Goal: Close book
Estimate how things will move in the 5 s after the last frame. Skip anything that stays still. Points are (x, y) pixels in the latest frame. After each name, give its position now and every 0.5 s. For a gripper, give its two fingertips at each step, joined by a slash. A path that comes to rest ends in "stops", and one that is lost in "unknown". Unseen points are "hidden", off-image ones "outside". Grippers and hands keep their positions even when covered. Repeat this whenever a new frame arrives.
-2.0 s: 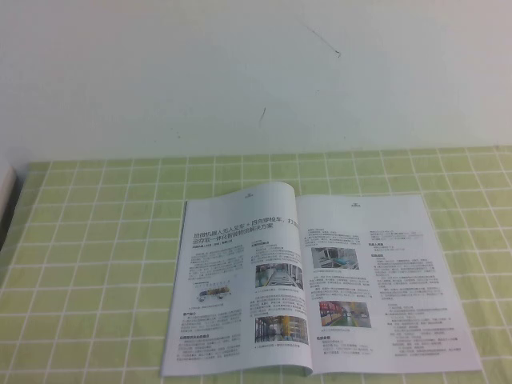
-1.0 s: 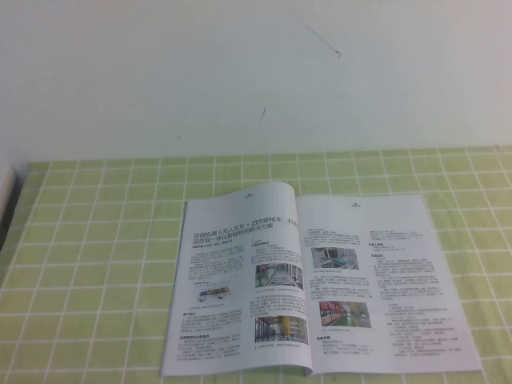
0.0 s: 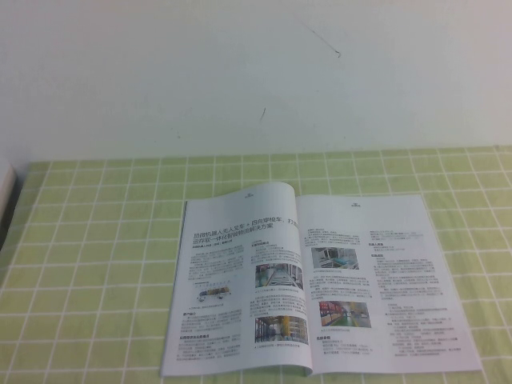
left gripper: outside outside outside outside outside outside (129, 270)/(130, 281) (142, 278)/(143, 288) (159, 287)/(159, 297) (175, 296)/(175, 306) (185, 279)/(184, 288)
right gripper: outside outside outside outside outside outside (475, 281)/(476, 292) (468, 292)/(469, 303) (458, 305)/(461, 316) (449, 318)/(452, 330) (438, 300)/(441, 311)

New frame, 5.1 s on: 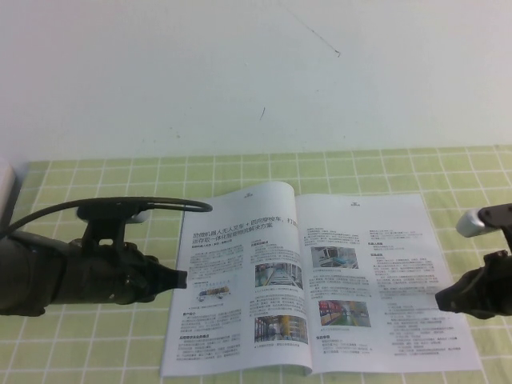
magazine: (314, 284) (309, 282) (317, 278) (341, 281) (369, 286) (380, 288) stops
left gripper: (186, 275)/(186, 284) (190, 287)/(189, 297) (204, 281)/(203, 291) (236, 245)/(235, 261) (274, 201)/(271, 224) (160, 154)/(159, 186) (51, 194)/(57, 217) (34, 255)/(45, 262) (34, 248)/(46, 255) (35, 248)/(47, 254) (39, 251)/(51, 257)
right gripper: (436, 296)/(439, 307) (430, 306)/(434, 317) (429, 306)/(433, 317) (458, 286)/(462, 297) (494, 261)/(498, 272) outside outside outside outside outside outside

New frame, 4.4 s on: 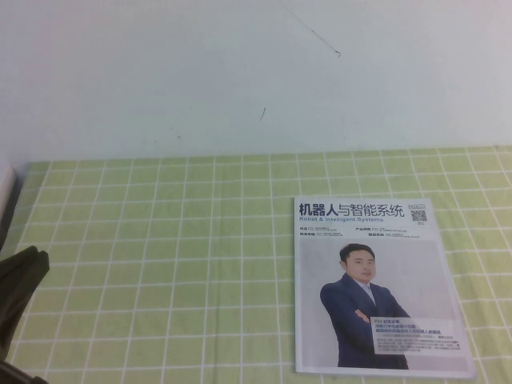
left gripper: (34, 247)/(46, 254) (38, 250)/(50, 256) (42, 253)/(54, 259) (45, 255)/(57, 261) (48, 257)/(60, 263) (52, 258)/(63, 265) (42, 308)/(53, 314) (19, 353)/(29, 357) (0, 346)/(9, 350) outside outside

